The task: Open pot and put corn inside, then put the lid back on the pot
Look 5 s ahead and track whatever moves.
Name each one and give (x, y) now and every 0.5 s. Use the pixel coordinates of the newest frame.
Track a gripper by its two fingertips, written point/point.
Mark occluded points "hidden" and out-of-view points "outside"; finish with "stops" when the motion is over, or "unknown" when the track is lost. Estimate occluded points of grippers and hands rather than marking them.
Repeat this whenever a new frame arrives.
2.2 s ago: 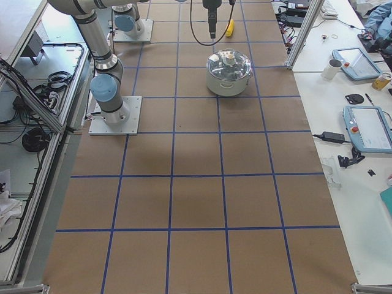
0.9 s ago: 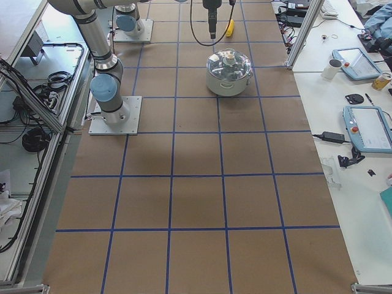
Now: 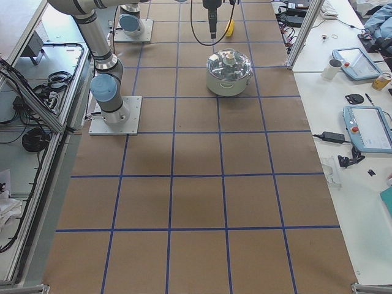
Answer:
robot's left gripper: (225, 3)/(238, 5) (225, 9)/(237, 11) (225, 14)/(237, 16) (225, 20)/(237, 22) (225, 24)/(237, 26) (223, 26)/(234, 29) (224, 29)/(232, 31) (224, 22)/(230, 24) (224, 12)/(229, 13) (222, 4)/(227, 5) (221, 3)/(226, 4)
robot's right gripper: (214, 27)/(214, 39) (214, 27)/(214, 39) (214, 27)/(214, 39) (214, 27)/(214, 39) (214, 27)/(214, 39) (224, 33)/(224, 45) (236, 43)/(234, 55) (234, 50)/(231, 61) (231, 53)/(228, 64) (230, 55)/(228, 64) (230, 56)/(228, 62)

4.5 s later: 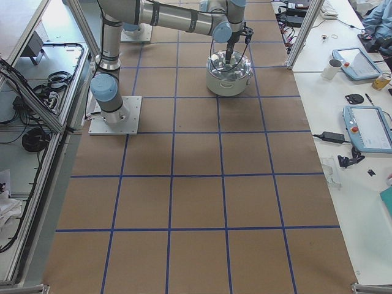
glass pot lid: (229, 64) (229, 63) (229, 65) (228, 76) (226, 86) (225, 98) (225, 104) (225, 105) stops
robot's left gripper: (222, 4)/(227, 5) (221, 3)/(226, 4) (220, 2)/(225, 3) (220, 1)/(225, 2) (221, 5)/(226, 5) (223, 15)/(229, 15) (226, 29)/(232, 28) (230, 42)/(236, 41) (230, 53)/(236, 52) (228, 61)/(234, 61) (225, 68)/(231, 67)
robot's right gripper: (230, 55)/(228, 64) (230, 56)/(228, 62) (231, 52)/(229, 58) (231, 56)/(230, 63) (227, 73)/(227, 81) (225, 89)/(226, 97) (225, 96)/(227, 104) stops

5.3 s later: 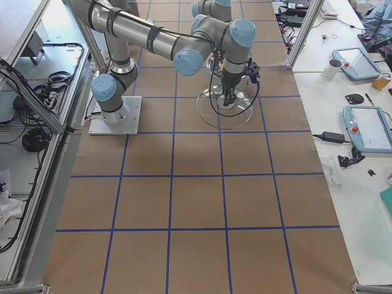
glass pot lid: (225, 107) (225, 107) (226, 105) (227, 103) (229, 95) (234, 78) (233, 70) (232, 64) (231, 61) (230, 63) (229, 64)
yellow corn cob: hidden (225, 61) hidden hidden hidden (233, 73) stops
robot's left gripper: (224, 67)/(232, 67) (224, 61)/(233, 60) (219, 49)/(229, 49) (219, 43)/(230, 44) (229, 19)/(239, 23) (228, 1)/(236, 7) outside/(228, 5) outside outside outside outside
robot's right gripper: (224, 97)/(226, 106) (224, 97)/(226, 106) (224, 97)/(226, 105) (225, 95)/(227, 103) (229, 86)/(231, 94) (234, 69)/(235, 76) (236, 54)/(236, 61) (235, 50)/(234, 57) (232, 51)/(230, 57) (230, 53)/(229, 59) (230, 55)/(229, 61)

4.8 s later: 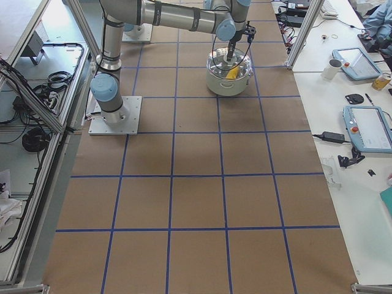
robot's right gripper: (230, 55)/(229, 61) (230, 55)/(229, 61) (231, 55)/(230, 61) (230, 56)/(229, 63) (232, 53)/(230, 62) (231, 44)/(230, 56) (218, 29)/(218, 41) (212, 26)/(213, 39) stops

